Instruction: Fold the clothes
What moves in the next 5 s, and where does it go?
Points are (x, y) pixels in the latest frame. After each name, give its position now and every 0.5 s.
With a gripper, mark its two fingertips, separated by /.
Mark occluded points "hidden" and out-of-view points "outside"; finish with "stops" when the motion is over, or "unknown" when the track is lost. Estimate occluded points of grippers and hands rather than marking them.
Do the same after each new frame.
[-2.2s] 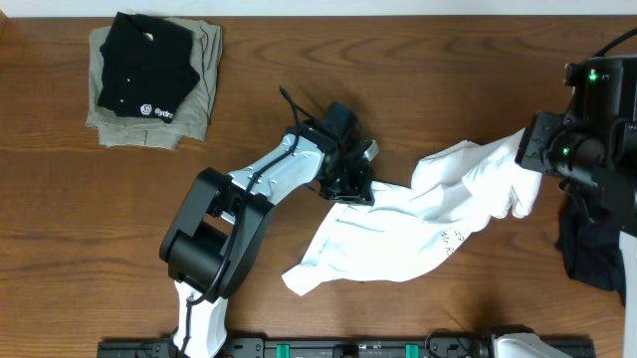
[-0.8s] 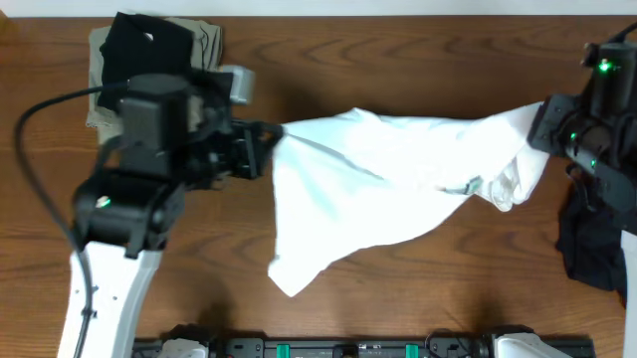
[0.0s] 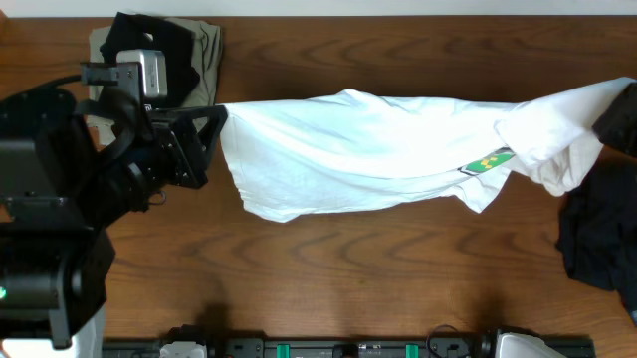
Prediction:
white t-shirt: (410, 147) (405, 140) (397, 89) (436, 29) (435, 84) (434, 113) stops
robot's left gripper: (222, 108)/(223, 108) (207, 71)/(208, 71) outside outside (240, 129)/(241, 128) (272, 132)/(296, 130) (297, 159)/(322, 159) (302, 144)/(330, 146) (304, 157)/(332, 158) (308, 154)/(335, 155) (314, 155)/(335, 156)
robot's right gripper: (622, 85)/(622, 85) (630, 47)/(630, 47) outside (571, 5)/(571, 5) (508, 101)/(515, 103) (518, 120)/(561, 135) (484, 121)/(531, 132) (423, 137)/(468, 138) (400, 169)/(442, 168) (395, 169)/(437, 168) (392, 174)/(434, 170)

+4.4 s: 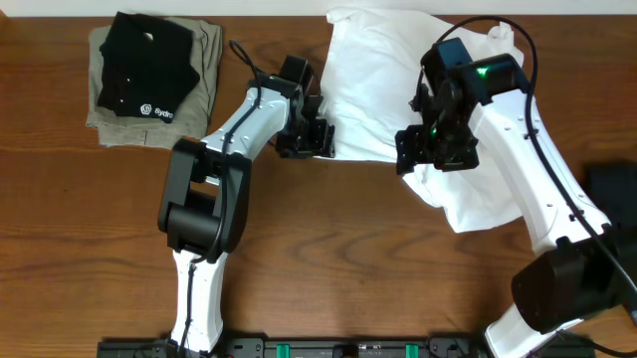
white t-shirt: (434, 113) (436, 113) (437, 113) (437, 113) (437, 113) (437, 113) (437, 113) (437, 113) (419, 119) (402, 125) (384, 130)
robot's left gripper: (307, 154)/(334, 154) (310, 155)/(338, 157) (323, 152)/(325, 152) (327, 150)/(328, 150) (327, 150)/(328, 150) (327, 150)/(328, 150) (327, 150)/(328, 150) (327, 150)/(328, 150) (311, 164)/(311, 164) (264, 170)/(265, 170) (235, 177)/(236, 176)
robot's right gripper: (398, 169)/(439, 168) (391, 172)/(433, 170) (391, 169)/(430, 166) (385, 170)/(419, 168) (387, 183)/(418, 183) (391, 178)/(421, 179) (405, 177)/(420, 178) (416, 182)/(416, 182) (442, 188)/(442, 188) (478, 188)/(478, 188) (485, 181)/(485, 181)

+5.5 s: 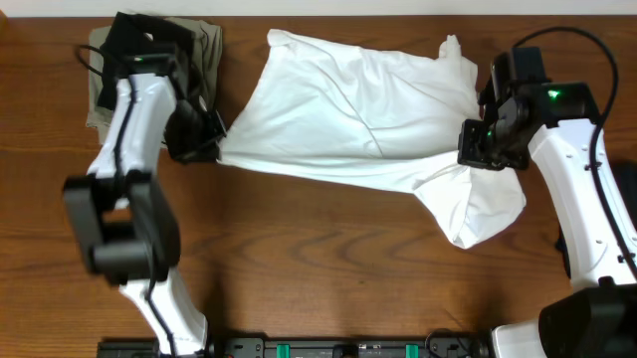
white t-shirt: (377, 125) (362, 132) (350, 141) (346, 157) (346, 157) (346, 157) (349, 156) (356, 155) (370, 151) stops
robot's left gripper: (216, 156)/(217, 155) (207, 156)/(208, 156) (201, 178)/(204, 177) (182, 180)/(208, 171) (223, 167)/(251, 161) (271, 190)/(272, 190) (273, 195)/(274, 195) (273, 204)/(274, 204) stops
robot's right gripper: (469, 157)/(469, 157) (460, 178)/(460, 178) (457, 199)/(459, 199) (438, 179)/(479, 180) (444, 149)/(466, 150) (426, 127)/(426, 127) (432, 125)/(432, 125) (454, 126)/(454, 126) (476, 118)/(476, 118) (507, 88)/(507, 88) (477, 105)/(477, 105)

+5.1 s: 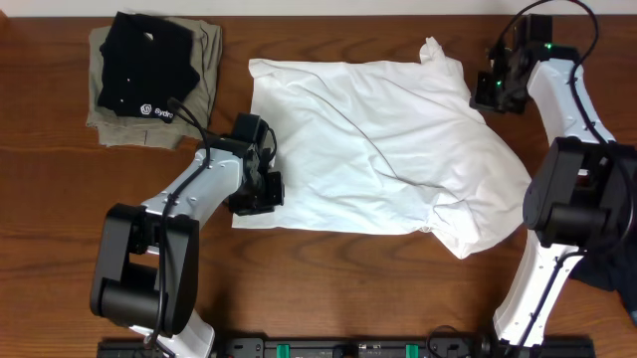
robot's left gripper: (272, 208)/(273, 208) (271, 208)/(275, 207) (268, 206)/(279, 205) (258, 204)/(292, 200) (254, 202)/(296, 197) stops
robot's right gripper: (474, 105)/(474, 105) (473, 119)/(473, 119) (484, 118)/(486, 118) (457, 127)/(475, 131) (421, 214)/(454, 214) (418, 247)/(462, 266) (444, 247)/(463, 260) (429, 250)/(446, 261) (423, 234)/(440, 244) (420, 230)/(436, 238) (425, 227)/(443, 235)

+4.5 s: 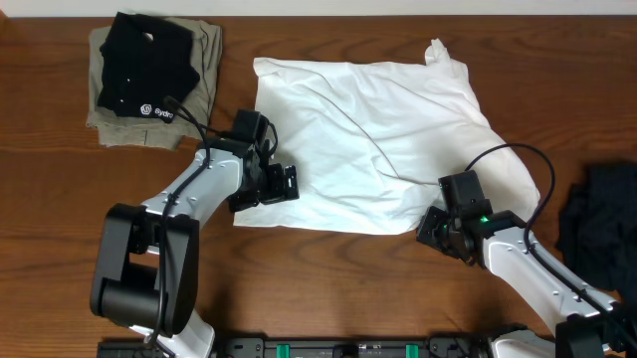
robot's left gripper: (255, 202)/(296, 194) (255, 202)/(296, 194) (255, 202)/(296, 194) (255, 202)/(296, 195) (254, 202)/(296, 195) (252, 203)/(294, 196) (252, 204)/(293, 197) (251, 204)/(293, 196) (247, 202)/(287, 193) (272, 205)/(312, 203) (273, 204)/(312, 202)
robot's right gripper: (420, 230)/(436, 238) (425, 227)/(443, 235) (432, 223)/(448, 229) (442, 224)/(442, 224) (463, 238)/(463, 238) (482, 272)/(482, 272) (502, 252)/(502, 252) (490, 250)/(513, 260) (471, 203)/(503, 216) (464, 150)/(479, 156) (473, 139)/(484, 144)

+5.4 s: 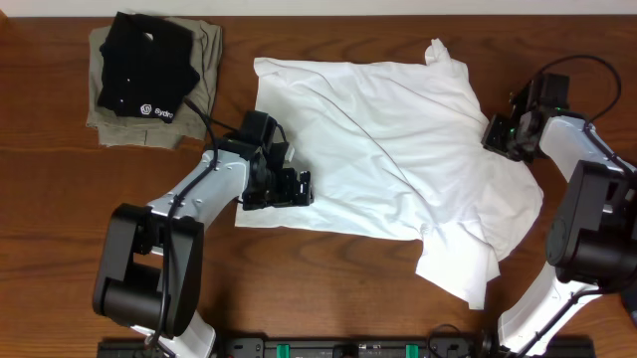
white t-shirt: (387, 160) (400, 159) (403, 159) (403, 159) (403, 159) (403, 159) (400, 160) (392, 163) (383, 167) stops
robot's left gripper: (273, 202)/(313, 200) (273, 202)/(313, 200) (275, 196)/(315, 196) (283, 186)/(311, 188) (289, 204)/(292, 204) (283, 211)/(284, 211) (269, 214)/(269, 214) (254, 221)/(255, 221) (239, 227)/(240, 227) (233, 234)/(233, 234) (225, 179)/(238, 171)
robot's right gripper: (486, 140)/(497, 145) (500, 135)/(512, 140) (487, 109)/(503, 117) (448, 102)/(464, 112) (417, 113)/(434, 120) (418, 118)/(433, 124) (420, 120)/(436, 126) (421, 121)/(437, 127) (424, 123)/(440, 129) (430, 124)/(449, 130) (446, 74)/(471, 81)

